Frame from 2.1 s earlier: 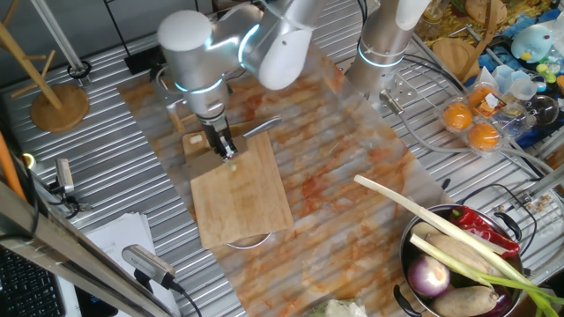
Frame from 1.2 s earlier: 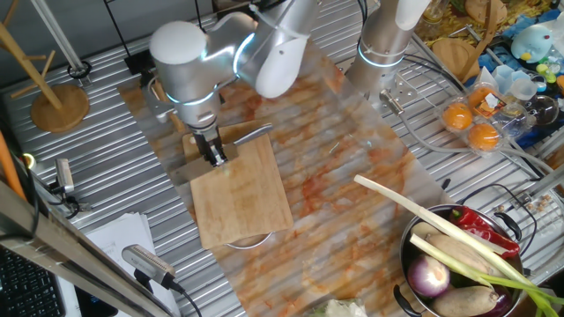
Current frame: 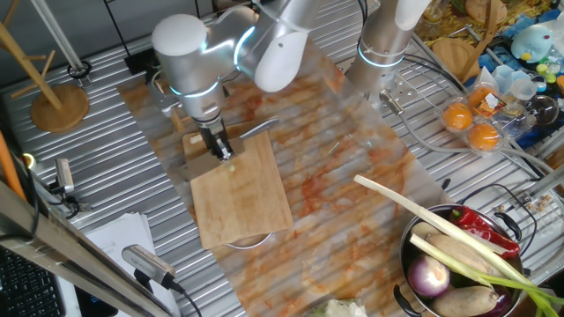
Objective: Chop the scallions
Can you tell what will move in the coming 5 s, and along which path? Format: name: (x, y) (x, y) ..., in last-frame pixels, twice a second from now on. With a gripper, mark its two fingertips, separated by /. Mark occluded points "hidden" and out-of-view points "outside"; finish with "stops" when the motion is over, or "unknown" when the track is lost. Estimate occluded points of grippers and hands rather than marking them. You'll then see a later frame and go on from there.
steel kitchen knife: (224, 151) (220, 152) (215, 155) (211, 159) (220, 151) (223, 150) (217, 154) (213, 158) (219, 154) (226, 148) (224, 148)
long pale scallion piece: (227, 161) (225, 162) (221, 163) (216, 165) (225, 163) (228, 167) (222, 166) (218, 165) (223, 162) (228, 158) (227, 158)
gripper: (223, 159)/(223, 159) (224, 158)/(224, 158) (213, 164)/(213, 164) (209, 168)/(209, 167) (218, 161)/(218, 160) (217, 161)/(217, 161) (208, 169)/(208, 168) (212, 166)/(212, 166) (220, 160)/(220, 160) (225, 156)/(225, 156) (221, 158)/(220, 158)

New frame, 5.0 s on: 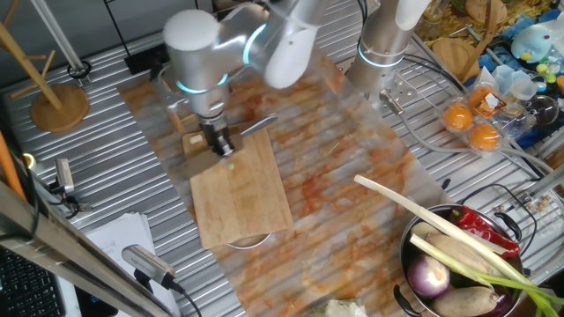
steel kitchen knife: (224, 148) (212, 153) (212, 153) (213, 151) (217, 149) (219, 148) (215, 148) (215, 148) (219, 142) (223, 143) (226, 145)
long pale scallion piece: (227, 158) (222, 172) (221, 173) (221, 172) stops
gripper: (221, 158)/(220, 158) (208, 163)/(208, 163) (207, 163)/(207, 163) (214, 160)/(214, 160) (218, 158)/(218, 158) (218, 158)/(218, 158) (215, 159)/(214, 159) (213, 158)/(213, 158) (217, 152)/(217, 152) (220, 152)/(219, 152) (222, 154)/(222, 153)

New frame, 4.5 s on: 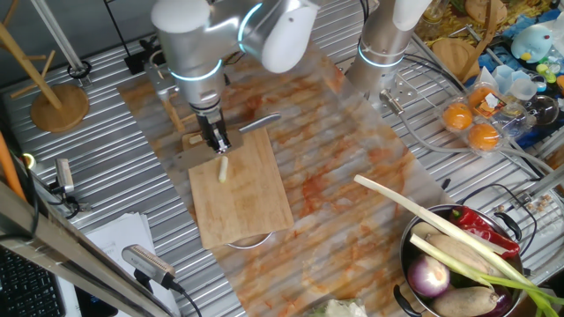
steel kitchen knife: (223, 143) (226, 145) (228, 147) (227, 149) (230, 150) (232, 160) (231, 161) stops
gripper: (220, 152)/(219, 152) (222, 154)/(222, 153) (227, 155)/(227, 155) (228, 157)/(228, 157) (231, 157)/(230, 157) (233, 169)/(233, 169) (233, 172)/(232, 172) stops

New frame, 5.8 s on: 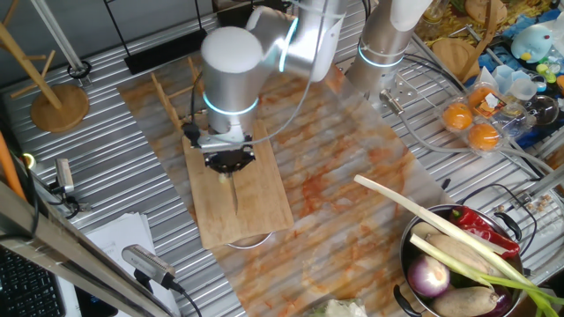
steel kitchen knife: (229, 167) (225, 170) (220, 172) (218, 172) (218, 172) (218, 176) stops
gripper: (230, 174)/(229, 174) (227, 179)/(227, 179) (218, 179)/(218, 179) (217, 179)/(217, 179) (218, 179)/(217, 179) (214, 182)/(214, 183) (214, 183)/(214, 183) (217, 184)/(217, 185) stops

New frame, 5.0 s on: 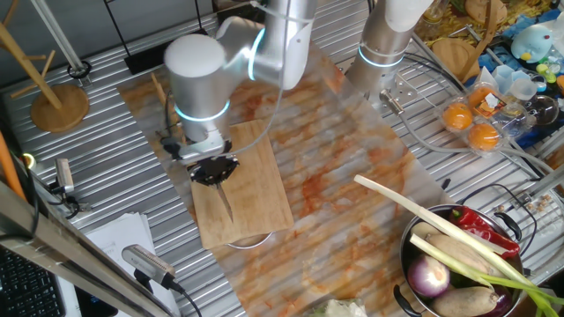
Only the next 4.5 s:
steel kitchen knife: (216, 178) (215, 179) (214, 181) (216, 183) (217, 184) (219, 185) (220, 188) (221, 188) (221, 173) (217, 161)
gripper: (218, 186)/(218, 187) (218, 187)/(217, 187) (218, 188)/(218, 189) (220, 188)/(219, 188) (222, 190)/(222, 190) (225, 192)/(225, 193) (228, 193)/(228, 193) (230, 192)/(229, 193) (227, 181)/(227, 182) (221, 170)/(221, 170)

